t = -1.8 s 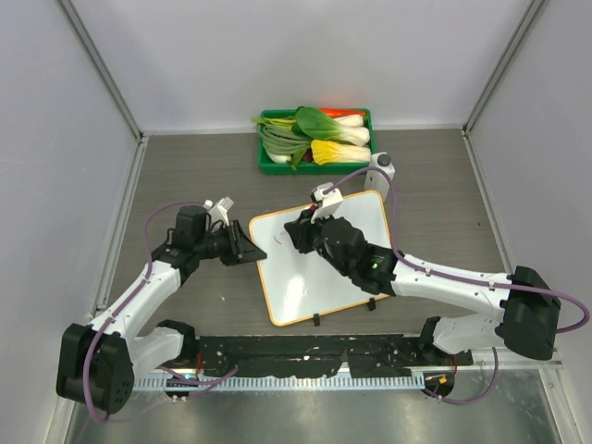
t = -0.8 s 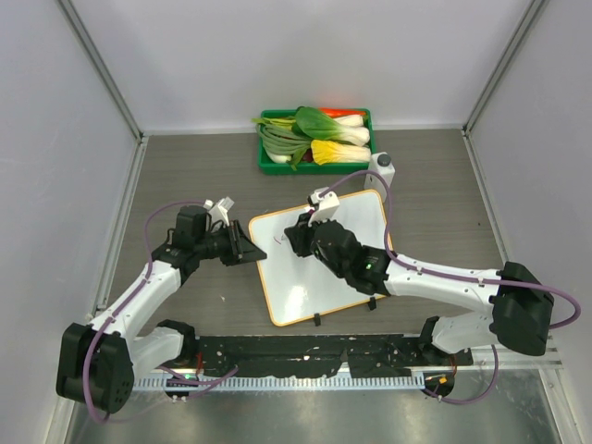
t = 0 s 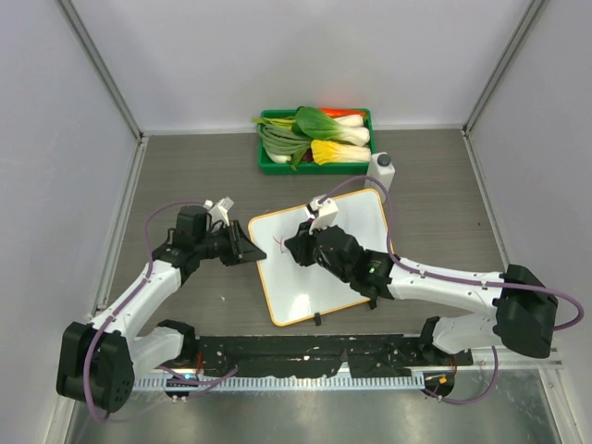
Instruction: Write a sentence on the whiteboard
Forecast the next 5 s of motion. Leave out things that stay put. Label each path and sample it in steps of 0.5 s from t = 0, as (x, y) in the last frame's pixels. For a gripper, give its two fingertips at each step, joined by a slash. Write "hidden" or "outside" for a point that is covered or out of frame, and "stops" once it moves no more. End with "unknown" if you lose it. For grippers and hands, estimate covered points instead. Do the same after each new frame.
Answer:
magenta marker: (299, 233) (303, 239) (304, 229) (306, 232) (304, 235) (308, 236) (307, 232) (311, 228) stops
robot's right gripper: (288, 242)/(292, 240) (292, 247)/(296, 246) (292, 234)/(296, 233) (295, 238)/(299, 237) (294, 244)/(298, 242) (298, 243)/(302, 241) (294, 240)/(299, 238) (299, 234)/(304, 233) stops

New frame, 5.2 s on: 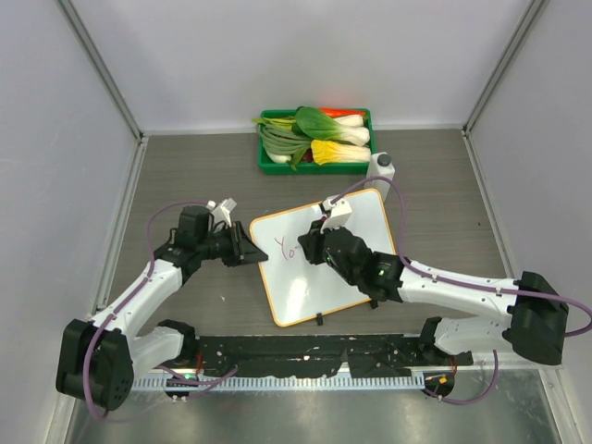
magenta marker: (312, 231) (314, 231) (314, 231) (313, 233) (313, 236) (314, 236) (316, 234) (317, 234) (320, 237) (343, 223) (354, 217)
robot's left gripper: (264, 258)/(267, 257) (264, 258)/(267, 257) (264, 258)/(267, 257) (264, 258)/(267, 257) (264, 258)/(267, 257) (264, 258)/(267, 257) (265, 259)/(268, 257) (265, 259)/(268, 257) (265, 257)/(268, 256) (252, 250)/(269, 247) (247, 240)/(269, 237)
robot's right gripper: (301, 237)/(305, 236) (303, 237)/(307, 236) (302, 238)/(307, 237) (302, 239)/(306, 237) (302, 243)/(306, 242) (304, 242)/(308, 241) (307, 239)/(311, 238) (307, 242)/(311, 241) (310, 243)/(314, 242) (331, 220)/(334, 220) (336, 224)/(339, 224)

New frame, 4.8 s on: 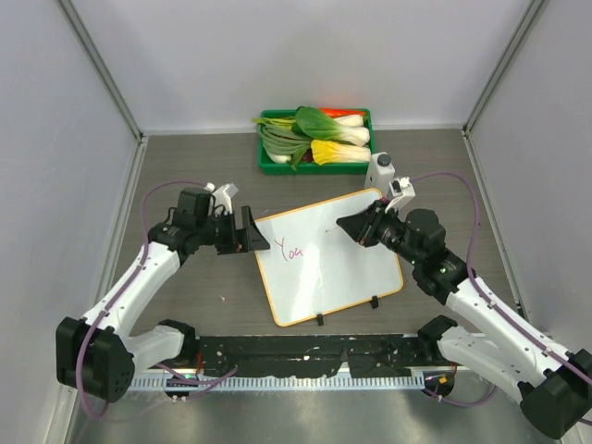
magenta marker: (355, 216) (353, 219) (353, 221) (353, 221) (350, 222) (345, 226) (348, 224) (349, 223) (344, 224) (340, 222) (338, 222)
robot's left gripper: (248, 248)/(269, 245) (251, 242)/(270, 237) (259, 237)/(270, 234) (273, 229)/(274, 229) (271, 229)/(272, 229) (255, 233)/(266, 232) (250, 250)/(266, 248) (264, 255)/(269, 255) stops
robot's right gripper: (338, 221)/(341, 221) (336, 225)/(339, 225) (337, 227)/(339, 226) (337, 226)/(339, 226) (338, 226)/(341, 225) (330, 232)/(334, 231) (333, 230)/(336, 229) (333, 229)/(337, 228) (331, 229)/(335, 227) (325, 229)/(328, 228) (324, 229)/(328, 228)

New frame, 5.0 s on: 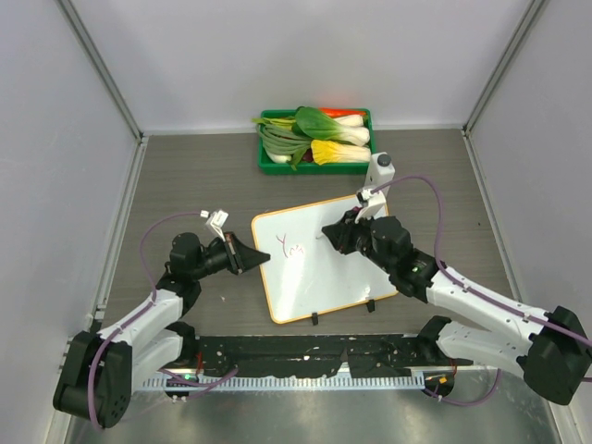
robot's right gripper: (324, 229)/(328, 228) (321, 230)/(324, 229) (322, 236)/(326, 235) (327, 235)/(330, 233) (330, 229)/(334, 228) (329, 229)/(333, 228) (329, 234)/(333, 233) (332, 231)/(335, 230) stops

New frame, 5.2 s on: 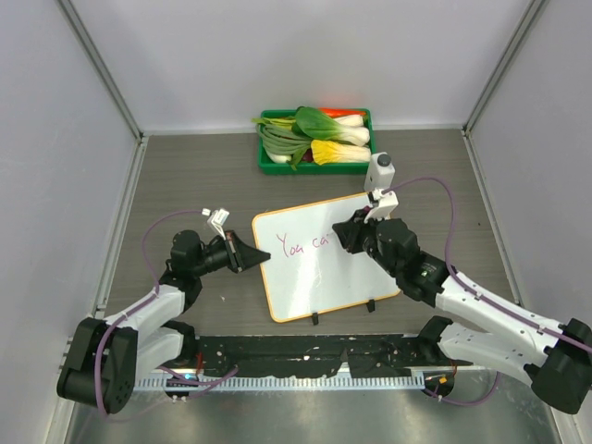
magenta marker: (349, 220) (348, 222) (349, 225) (349, 227) (351, 226) (353, 225) (355, 226) (359, 222) (373, 216) stops
robot's right gripper: (336, 225)/(339, 225) (336, 226)/(340, 225) (337, 231)/(341, 231) (338, 231)/(342, 230) (338, 224)/(342, 224) (343, 228)/(347, 228) (343, 233)/(347, 232) (346, 226)/(349, 225) (359, 220)/(362, 220) stops

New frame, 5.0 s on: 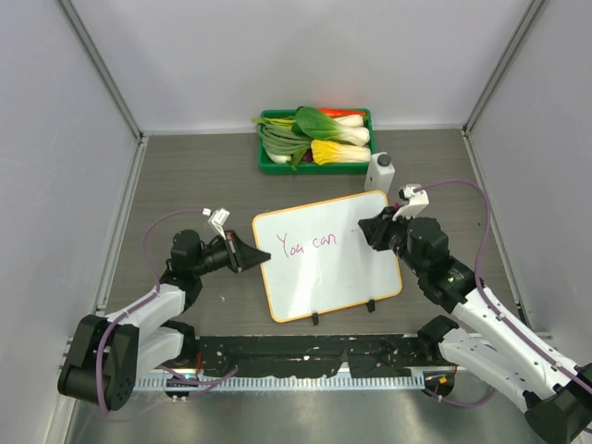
robot's right gripper: (361, 222)/(365, 221) (354, 223)/(358, 223) (351, 223)/(355, 222) (350, 228)/(354, 227) (354, 229)/(357, 229) (352, 223)/(356, 222) (355, 220)/(359, 220) (359, 219)/(363, 219) (357, 222)/(361, 222) stops

